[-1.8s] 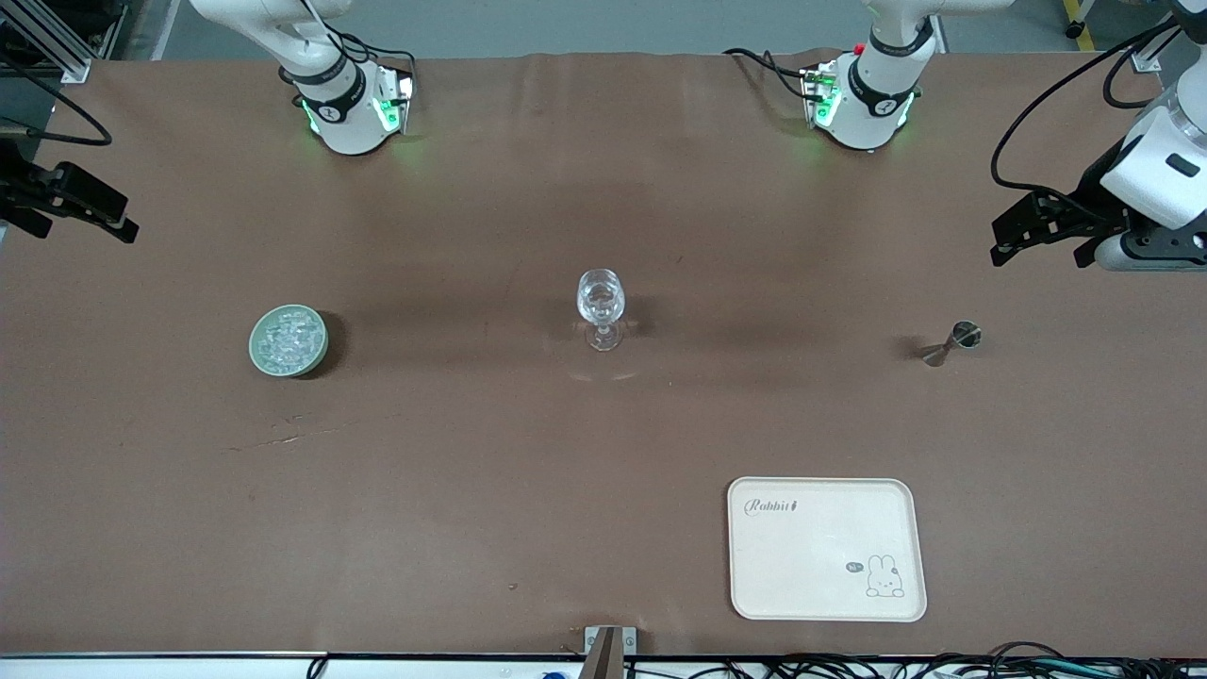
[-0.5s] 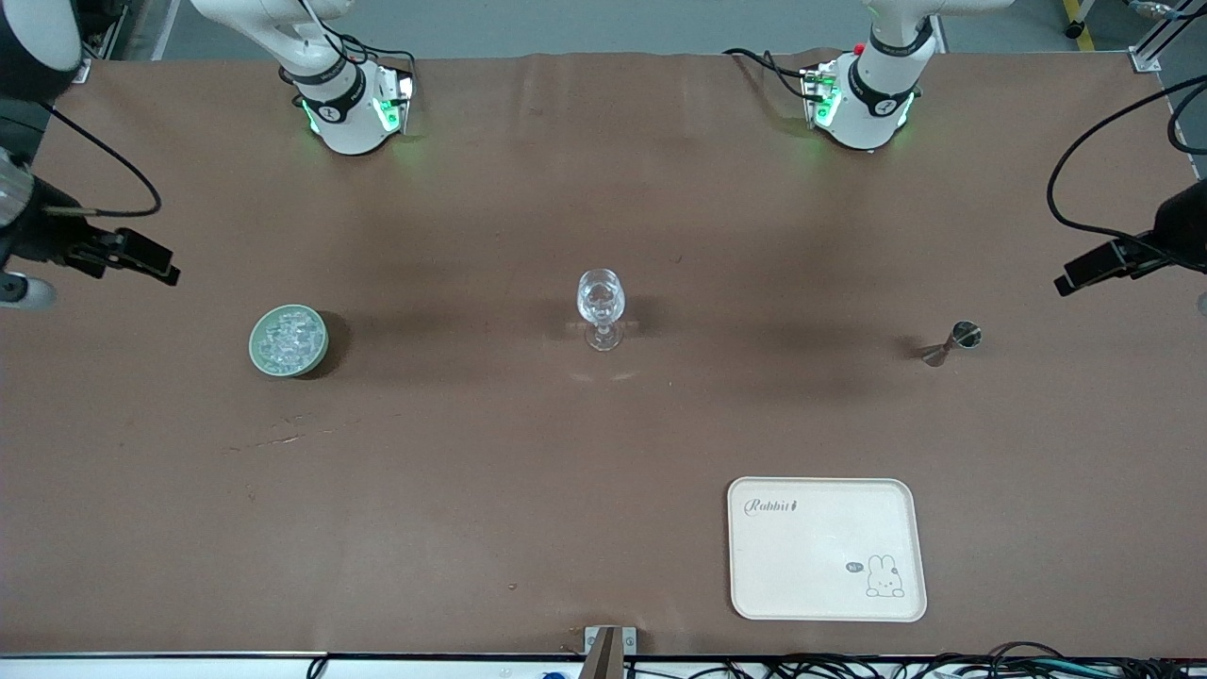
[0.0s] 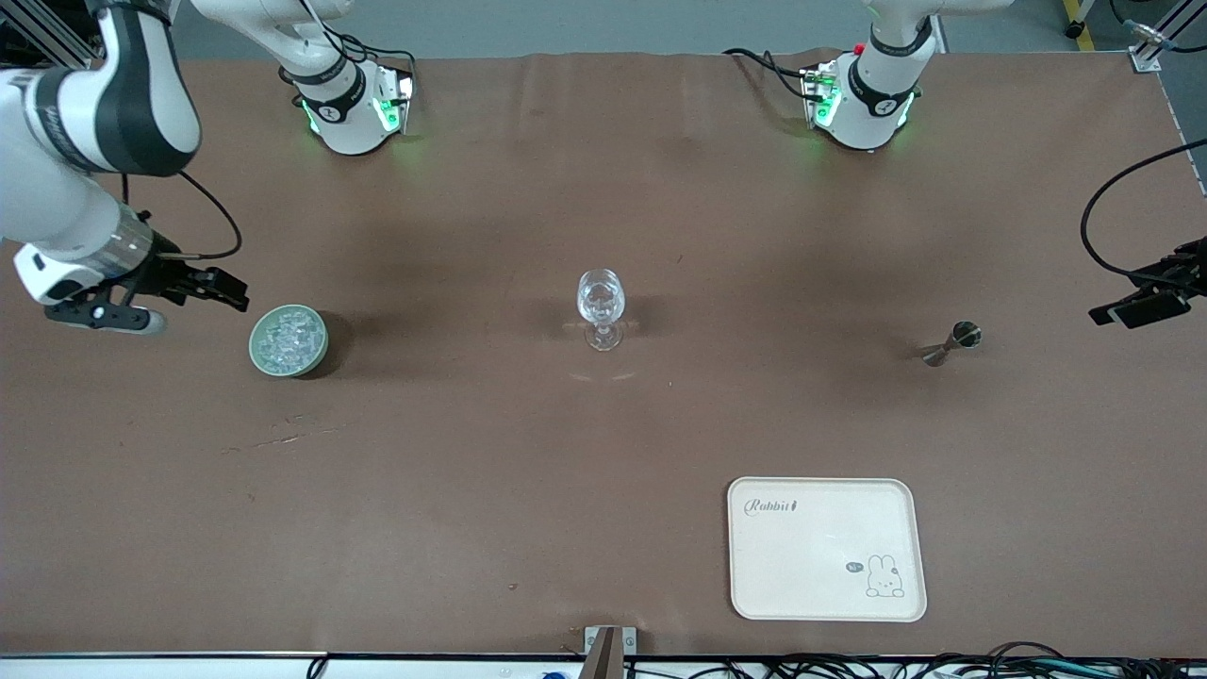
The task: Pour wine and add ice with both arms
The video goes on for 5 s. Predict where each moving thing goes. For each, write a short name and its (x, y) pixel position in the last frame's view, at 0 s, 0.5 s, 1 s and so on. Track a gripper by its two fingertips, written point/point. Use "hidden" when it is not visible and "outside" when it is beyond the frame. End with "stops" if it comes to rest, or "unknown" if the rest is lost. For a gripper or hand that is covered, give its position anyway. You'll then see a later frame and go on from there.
robot's left gripper: (1093, 317)/(1129, 283) (1075, 351)/(1089, 303) (1058, 368)/(1058, 318) (1021, 360)/(1020, 310) (997, 369)/(993, 320) (975, 370)/(968, 322) (953, 370)/(946, 326) (947, 366)/(941, 334) (944, 360)/(941, 345) (953, 361)/(950, 350) (955, 364)/(952, 352)
robot's right gripper: (182, 299)/(240, 305) (212, 305)/(266, 310) (231, 331)/(284, 335) (245, 338)/(297, 339) (256, 333)/(303, 333) (265, 334)/(300, 334) (267, 334)/(298, 334) (267, 334)/(298, 334) (272, 335)/(297, 335) stops

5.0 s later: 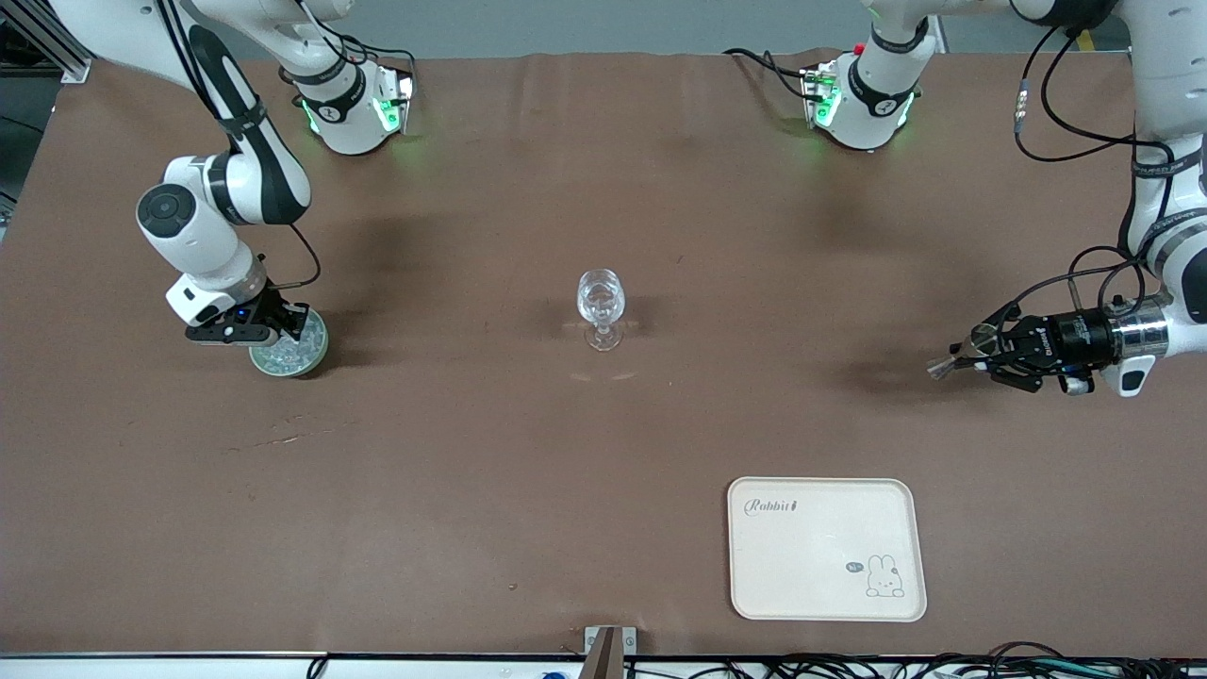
steel jigger: (962, 355) (885, 341) (818, 320) (750, 299) (692, 286) (661, 291) (641, 298) (636, 300) stops
clear ice cube: (296, 336) (288, 333) (229, 311) (169, 289) (109, 257) (71, 224) (60, 229) (59, 236) (65, 245) (69, 250) (74, 252)
robot's left gripper: (956, 364)/(952, 352) (876, 352)/(873, 339) (782, 307)/(782, 295) (719, 296)/(720, 284) (691, 296)/(693, 284) (662, 305)/(664, 293) (641, 316)/(643, 304) stops
robot's right gripper: (279, 336)/(293, 336) (273, 327)/(288, 328) (247, 322)/(262, 323) (177, 304)/(195, 305) (105, 238)/(126, 240) (69, 210)/(92, 212) (61, 211)/(84, 213) (65, 233)/(88, 235) stops

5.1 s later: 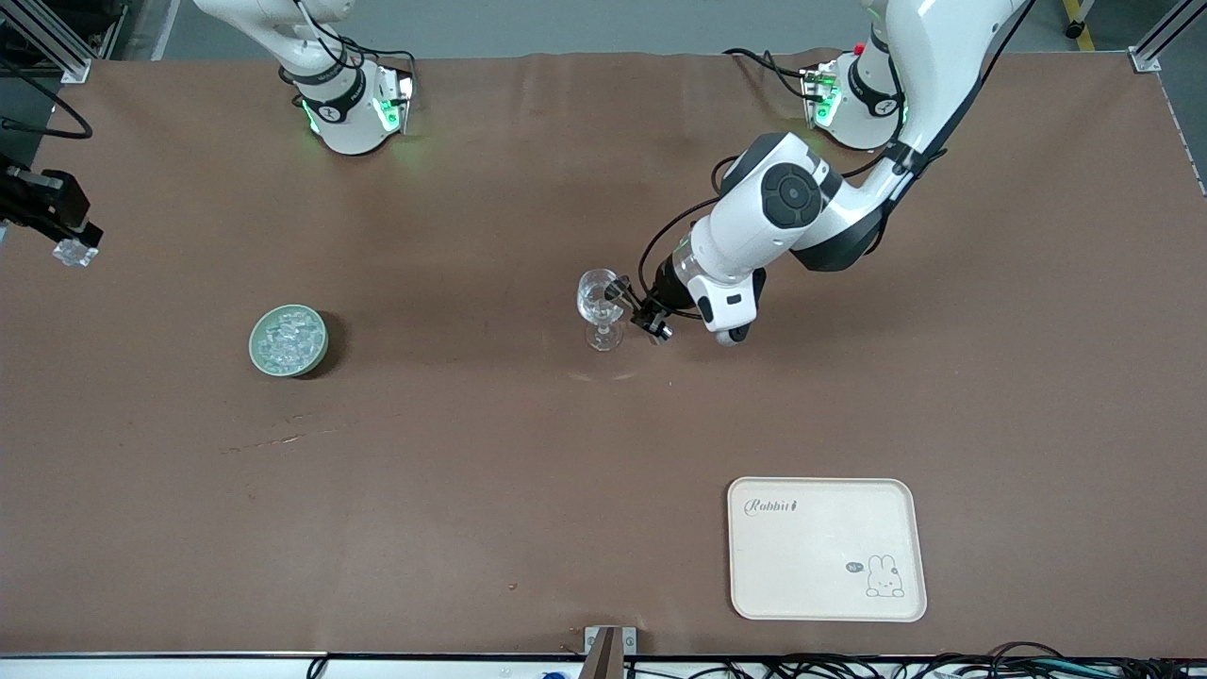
steel jigger: (636, 309) (635, 309) (633, 306) (640, 295) (723, 312) (794, 360) (835, 444) (834, 484) (832, 524) (832, 544) (832, 546)
clear ice cube: (75, 253) (81, 253) (83, 253) (106, 256) (248, 284) (402, 296) (516, 289) (551, 289) (585, 289) (602, 290) (602, 293)
robot's left gripper: (636, 320)/(640, 310) (632, 318)/(636, 308) (630, 318)/(634, 307) (641, 305)/(645, 293) (722, 311)/(725, 299) (791, 373)/(791, 360) (832, 462)/(829, 448) (844, 523)/(838, 510) (837, 552)/(830, 539) (826, 556)/(818, 544) (823, 557)/(814, 543)
robot's right gripper: (74, 238)/(97, 240) (80, 239)/(103, 240) (81, 239)/(103, 240) (93, 238)/(115, 240) (199, 259)/(219, 263) (402, 282)/(419, 289) (521, 269)/(537, 277) (564, 266)/(579, 274) (586, 265)/(600, 272) (594, 265)/(608, 272) (596, 270)/(610, 277)

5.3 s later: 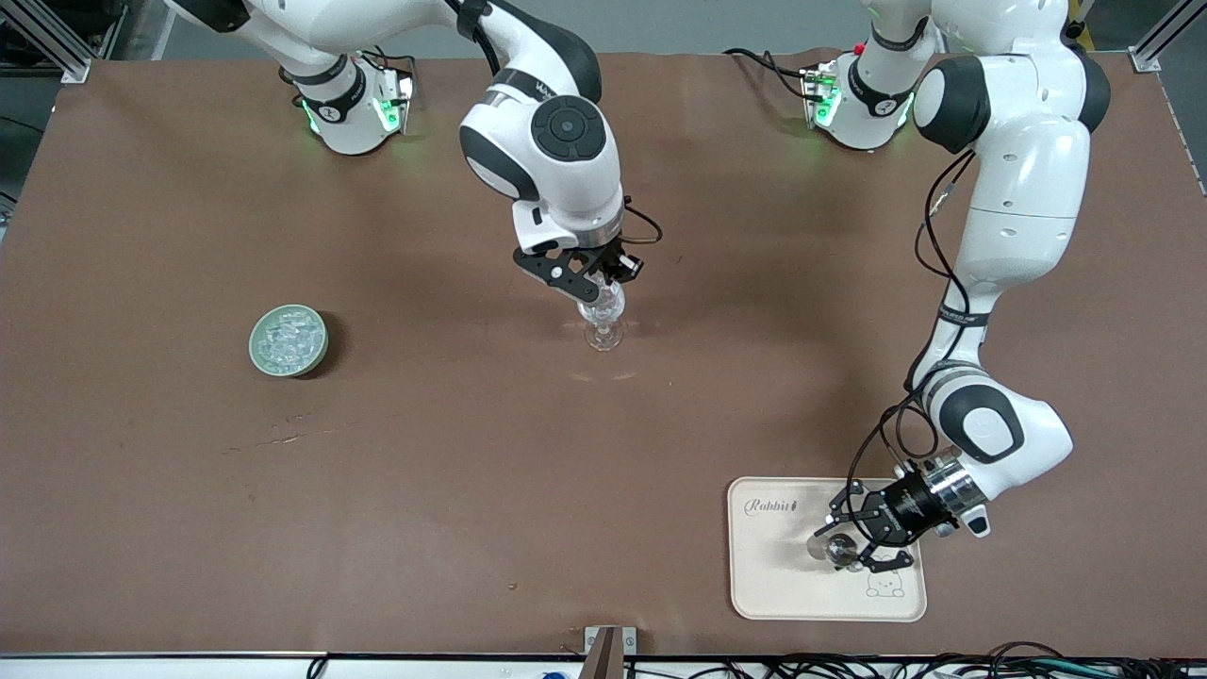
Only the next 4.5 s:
robot's left gripper: (837, 568)/(819, 538) (884, 573)/(851, 520) (890, 539)/(877, 483) (937, 534)/(931, 479) (976, 492)/(1000, 451) (1013, 420)/(1070, 406) (996, 326)/(1069, 322) (997, 280)/(1074, 280) (993, 270)/(1070, 272) (990, 271)/(1066, 273)
robot's right gripper: (595, 272)/(609, 279) (595, 272)/(608, 279) (593, 274)/(607, 281) (582, 270)/(615, 287) (553, 267)/(605, 294) (397, 279)/(460, 310) (197, 300)/(270, 329) (51, 261)/(136, 280) (12, 246)/(96, 257) outside/(80, 257)

